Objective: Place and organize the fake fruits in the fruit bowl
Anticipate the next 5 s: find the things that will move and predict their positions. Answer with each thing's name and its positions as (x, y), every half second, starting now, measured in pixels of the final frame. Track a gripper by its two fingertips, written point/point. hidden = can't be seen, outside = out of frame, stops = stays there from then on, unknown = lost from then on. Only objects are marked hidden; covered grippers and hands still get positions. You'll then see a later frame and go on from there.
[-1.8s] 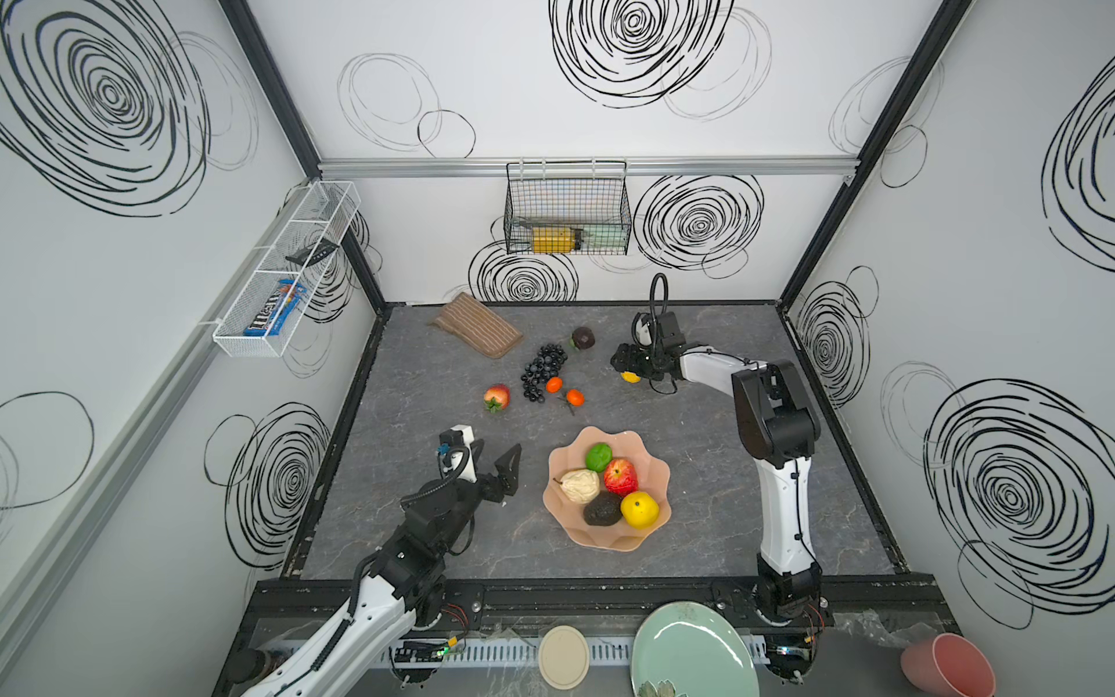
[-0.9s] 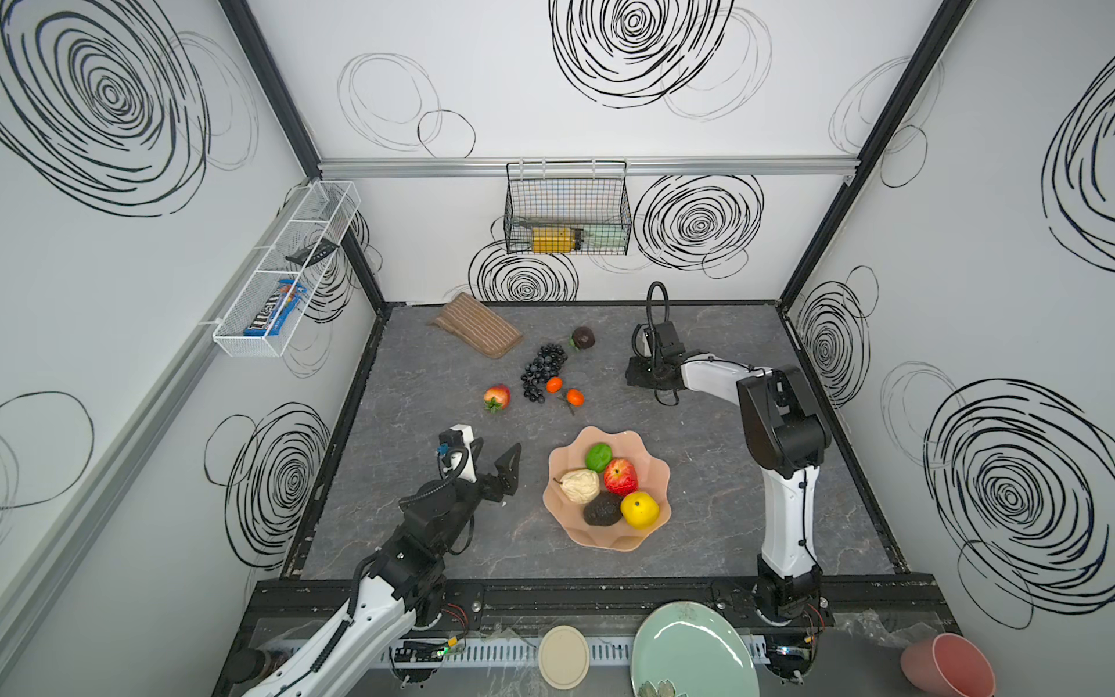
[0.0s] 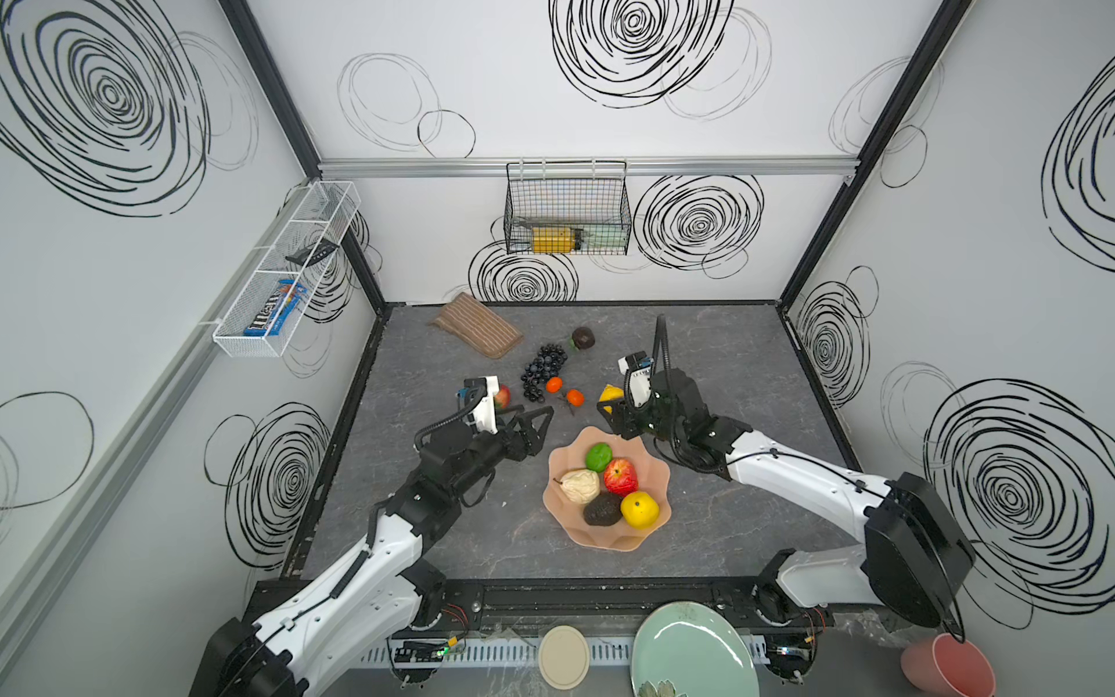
small yellow lemon: (611, 396) (593, 434) (580, 441) (580, 441) (573, 439) (578, 475) (576, 497) stops
robot's left gripper: (524, 407)/(552, 409) (556, 426)/(580, 429) (568, 440)/(588, 444) (574, 443)/(587, 445) (567, 439)/(581, 442) (569, 478)/(586, 490) (564, 498)/(583, 512) (562, 502)/(581, 517) (561, 504)/(581, 521) (562, 500)/(586, 521) (560, 484)/(587, 507)
robot's right gripper: (598, 406)/(617, 399) (577, 447)/(594, 430) (566, 454)/(582, 435) (565, 453)/(584, 434) (568, 458)/(603, 424) (612, 455)/(647, 429) (616, 452)/(651, 428) stops

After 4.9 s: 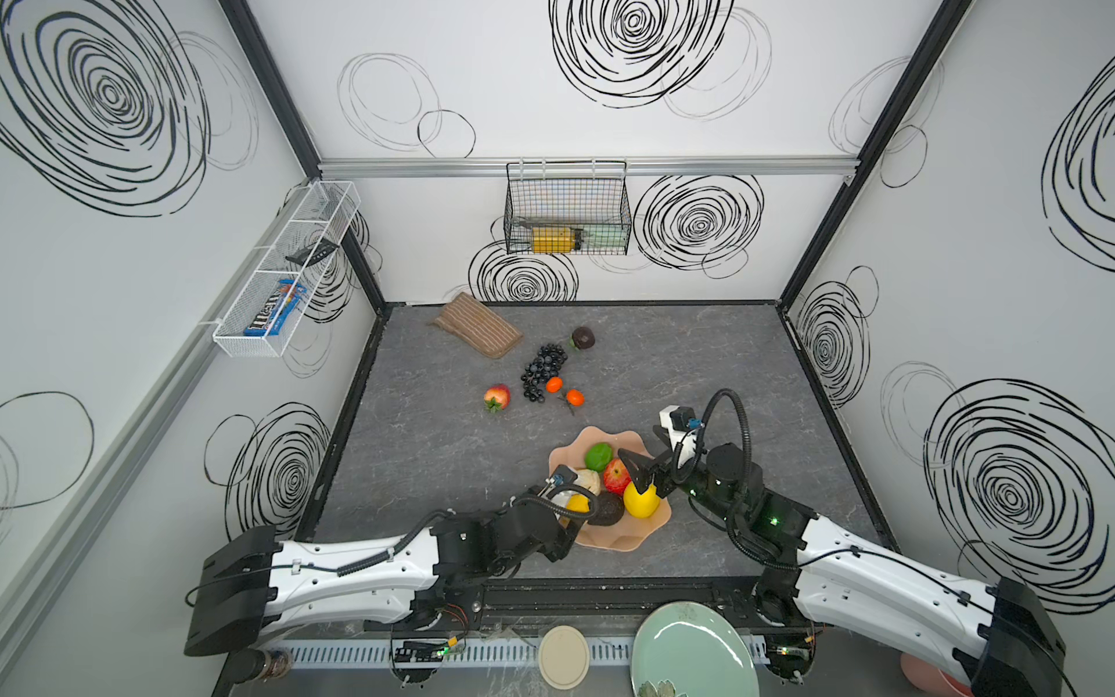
red strawberry: (497, 399) hidden hidden (497, 399) (506, 401) (508, 402) (509, 401) (510, 400) (521, 401) (562, 410) (593, 420)
robot's left gripper: (560, 494)/(586, 516) (511, 398)/(544, 401) (482, 387)/(516, 382) (486, 389)/(518, 387) (496, 397)/(529, 395) (489, 392)/(523, 387) (497, 398)/(528, 393) (503, 400)/(526, 395) (508, 391)/(529, 382) (566, 404)/(582, 394) (586, 418)/(603, 409)
robot's right gripper: (620, 451)/(654, 429) (635, 434)/(672, 422) (644, 431)/(681, 423) (651, 436)/(686, 430) (652, 440)/(686, 434) (651, 441)/(685, 435) (650, 441)/(684, 435) (649, 442)/(683, 436) (636, 441)/(663, 437) (601, 445)/(616, 442) (596, 449)/(604, 447)

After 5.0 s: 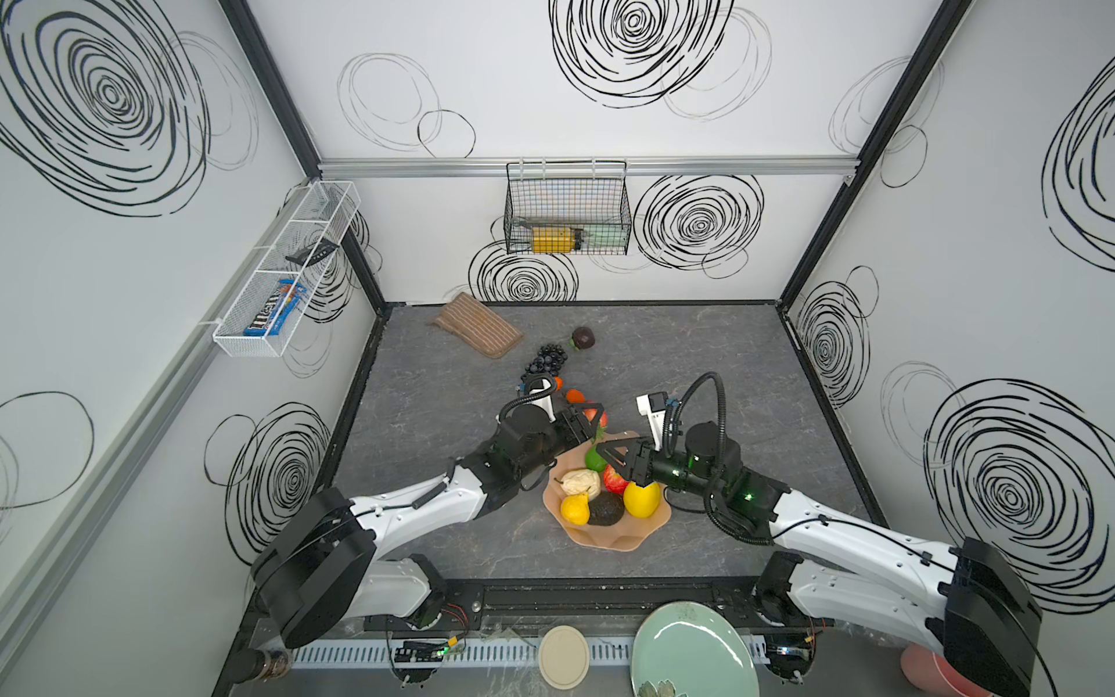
red strawberry: (592, 420) (601, 426) (603, 428) (604, 429) (612, 412) (618, 404) (625, 417) (633, 434) (636, 444) stops
robot's left gripper: (585, 417)/(601, 408) (593, 423)/(610, 415) (596, 426)/(613, 418) (595, 426)/(612, 417) (592, 421)/(615, 411) (535, 402)/(568, 396) (489, 430)/(528, 430) (488, 435)/(527, 439) stops
robot's right gripper: (596, 449)/(604, 447) (598, 446)/(605, 445) (599, 446)/(605, 446) (604, 448)/(606, 448) (615, 440)/(616, 440) (630, 413)/(631, 412) (646, 420)/(647, 419) (658, 445)/(659, 443) (659, 453)/(660, 451) (654, 459)/(655, 458) (651, 466)/(656, 455)

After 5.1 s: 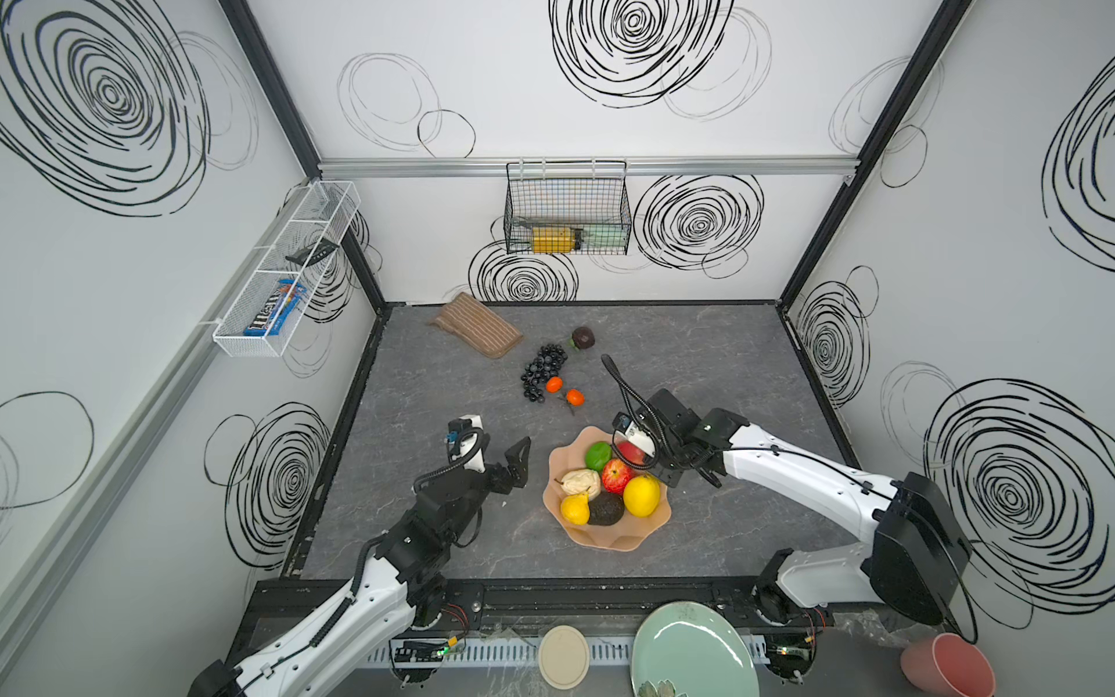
dark purple mangosteen with green top: (584, 336) (584, 336) (584, 336) (584, 336) (584, 336) (584, 336) (584, 336) (584, 336) (595, 343) (618, 351) (626, 393)
robot's left gripper: (489, 436)/(529, 440) (489, 437)/(529, 440) (489, 438)/(529, 441) (486, 436)/(526, 439) (482, 435)/(523, 437) (480, 436)/(522, 437) (480, 436)/(521, 437) (481, 436)/(522, 437) (480, 436)/(521, 437) (487, 437)/(527, 440) (537, 443)/(566, 454)
robot's right gripper: (652, 464)/(658, 453) (653, 456)/(661, 442) (647, 406)/(667, 390) (611, 363)/(634, 348) (594, 351)/(611, 335) (582, 349)/(597, 333) (575, 337)/(592, 321) (574, 340)/(589, 327) (583, 354)/(596, 342) (607, 352)/(623, 342) (616, 405)/(629, 389)

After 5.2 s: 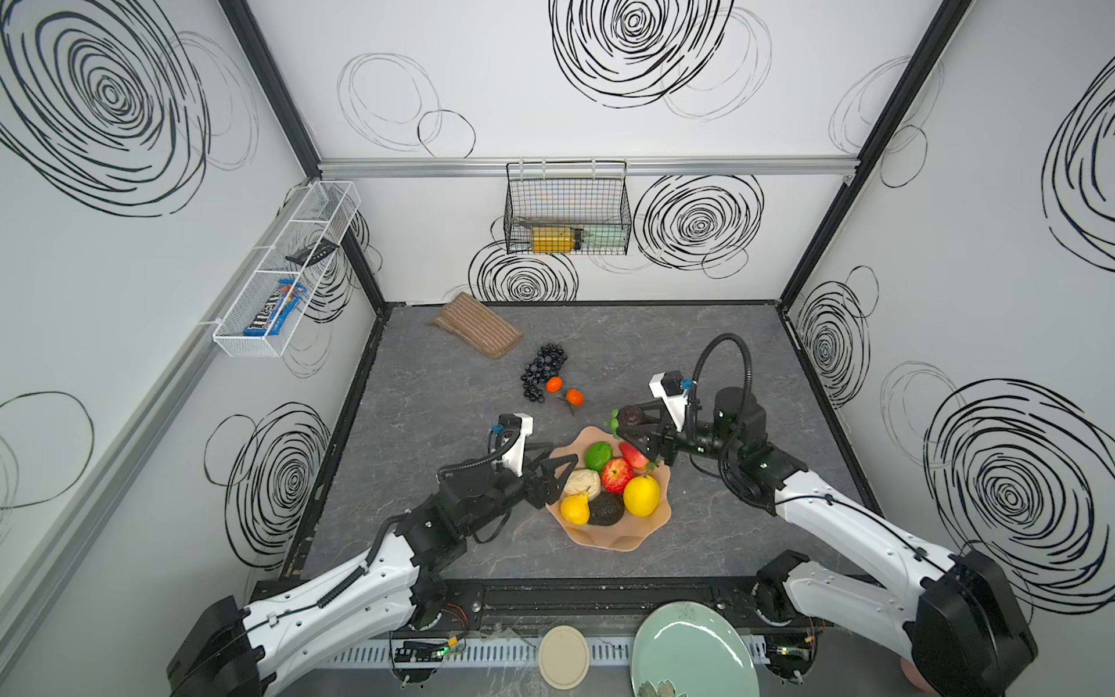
dark purple mangosteen with green top: (625, 420) (620, 453) (617, 456) (614, 459) (612, 460) (586, 433) (576, 446) stops
robot's left gripper: (553, 445)/(576, 457) (577, 458)/(592, 467) (588, 458)/(600, 466) (591, 460)/(598, 465) (592, 462)/(595, 464) (564, 424)/(568, 426) (562, 435)/(566, 437) (570, 446)/(573, 449) (570, 445)/(579, 452) (567, 434)/(584, 446) (544, 397)/(566, 402)
robot's right gripper: (617, 431)/(627, 412) (612, 467)/(619, 445) (610, 470)/(617, 448) (606, 474)/(613, 452) (604, 475)/(614, 449) (622, 451)/(642, 425) (630, 453)/(653, 429) (632, 451)/(655, 428) (638, 443)/(666, 421) (645, 437)/(674, 418) (647, 439)/(676, 420)

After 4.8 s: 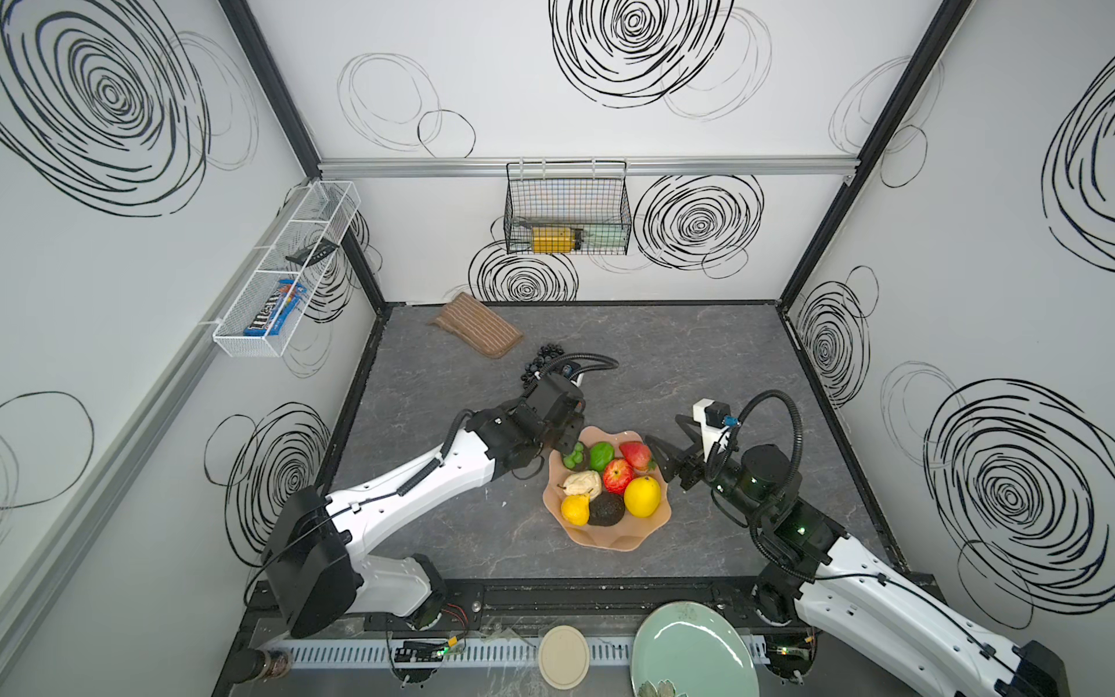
pair of small orange fruits on a stem: hidden (564, 392) (564, 392) (566, 392) (565, 392) (564, 389) (569, 377) hidden hidden (611, 441) (611, 443)
robot's left gripper: (555, 411)/(577, 421) (539, 397)/(558, 398) (555, 396)/(567, 395) (561, 390)/(571, 388) (561, 389)/(565, 389) (561, 388)/(563, 388) (564, 370)/(566, 370) (579, 390)/(581, 391) (590, 420)/(591, 422) (603, 438)/(603, 440) (605, 440)/(605, 442)
robot's right gripper: (647, 437)/(676, 418) (647, 439)/(676, 421) (643, 441)/(671, 425) (638, 445)/(666, 428) (637, 445)/(664, 428) (638, 445)/(665, 428) (642, 443)/(670, 426) (657, 437)/(688, 423) (689, 431)/(723, 424) (722, 425)/(758, 425) (730, 423)/(767, 424)

